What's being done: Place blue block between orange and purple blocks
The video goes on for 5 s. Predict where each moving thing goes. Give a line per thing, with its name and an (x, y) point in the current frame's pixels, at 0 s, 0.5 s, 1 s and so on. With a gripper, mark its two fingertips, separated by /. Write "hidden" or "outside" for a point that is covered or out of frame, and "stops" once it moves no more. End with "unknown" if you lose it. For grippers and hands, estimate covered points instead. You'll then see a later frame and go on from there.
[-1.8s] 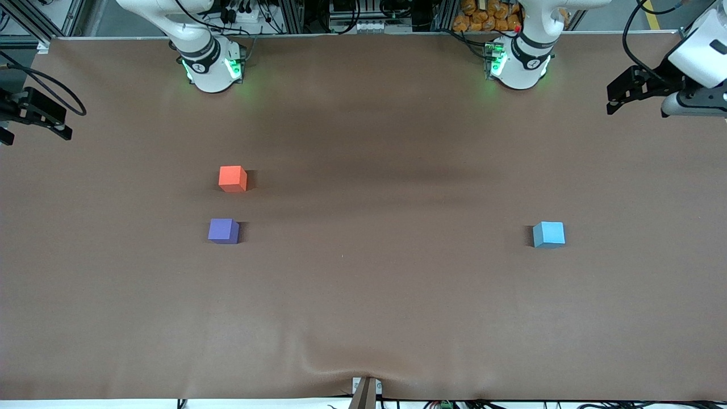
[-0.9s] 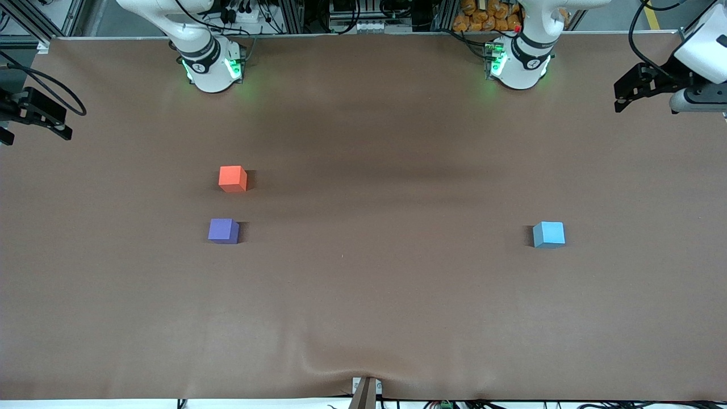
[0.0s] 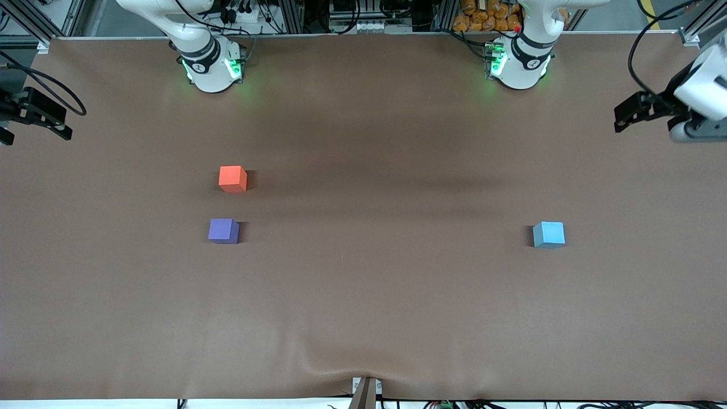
blue block: (549, 234) (549, 234) (549, 234) (549, 234) (549, 234) (511, 233) (440, 224) (346, 185) (330, 180) stops
robot's left gripper: (618, 129)/(667, 127) (601, 188)/(642, 186) (561, 215)/(595, 214) (546, 226)/(578, 227) (536, 231)/(566, 232) (523, 236)/(542, 239) (433, 214)/(450, 223) (334, 172)/(348, 181) (314, 168)/(339, 181) (390, 185)/(429, 190) (541, 177)/(588, 172)
robot's right gripper: (15, 141)/(69, 136) (15, 141)/(69, 136) (15, 141)/(69, 136) (15, 141)/(69, 136) (15, 141)/(69, 136) (18, 141)/(72, 135) (17, 141)/(71, 135) (16, 140)/(70, 135) (16, 140)/(70, 135) (29, 149)/(81, 143) (77, 191)/(121, 184)

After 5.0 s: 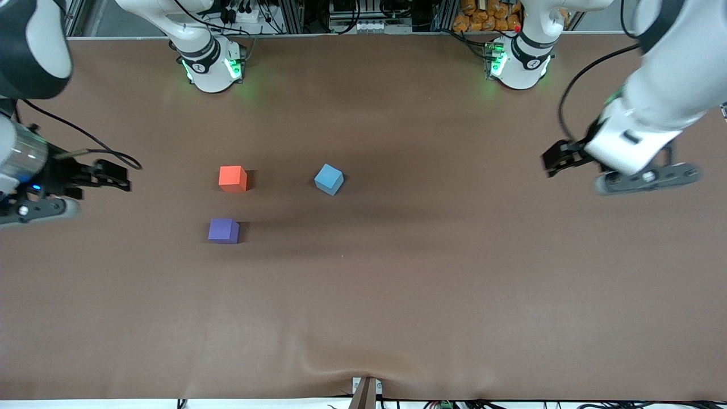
blue block: (329, 180) (329, 180) (329, 180) (329, 180) (329, 180) (329, 180) (317, 184) (303, 189) (287, 194) (264, 199) (241, 203)
robot's left gripper: (548, 173)/(596, 168) (599, 150)/(648, 144) (600, 137)/(648, 130) (602, 137)/(651, 130) (605, 135)/(655, 129) (606, 134)/(656, 128) (605, 133)/(656, 127) (599, 128)/(650, 123) (598, 127)/(649, 122) (589, 127)/(640, 123) (583, 125)/(633, 122)
robot's right gripper: (83, 194)/(127, 186) (200, 192)/(239, 196) (299, 184)/(332, 195) (302, 180)/(330, 192) (313, 173)/(339, 186) (312, 174)/(337, 187) (320, 171)/(342, 183) (320, 178)/(336, 186) (258, 193)/(276, 194) (218, 200)/(236, 201) (211, 203)/(229, 204)

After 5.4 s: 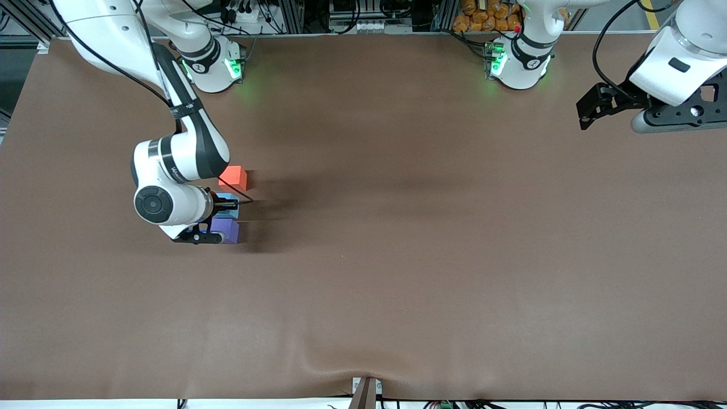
robot's left gripper: (584, 126)/(634, 122) (587, 126)/(638, 122) (588, 126)/(639, 122) (589, 127)/(640, 123) (591, 129)/(642, 125) (591, 132)/(641, 128) (590, 133)/(640, 129) (590, 133)/(640, 129) (590, 134)/(640, 130) (589, 134)/(639, 130) (588, 142)/(638, 138)
robot's right gripper: (214, 203)/(231, 204) (216, 204)/(233, 205) (215, 205)/(231, 205) (214, 207)/(230, 208) (214, 207)/(230, 208) (204, 203)/(234, 204) (179, 205)/(214, 208) (94, 209)/(134, 214) (34, 155)/(83, 161) (45, 139)/(93, 145) (41, 137)/(92, 143)

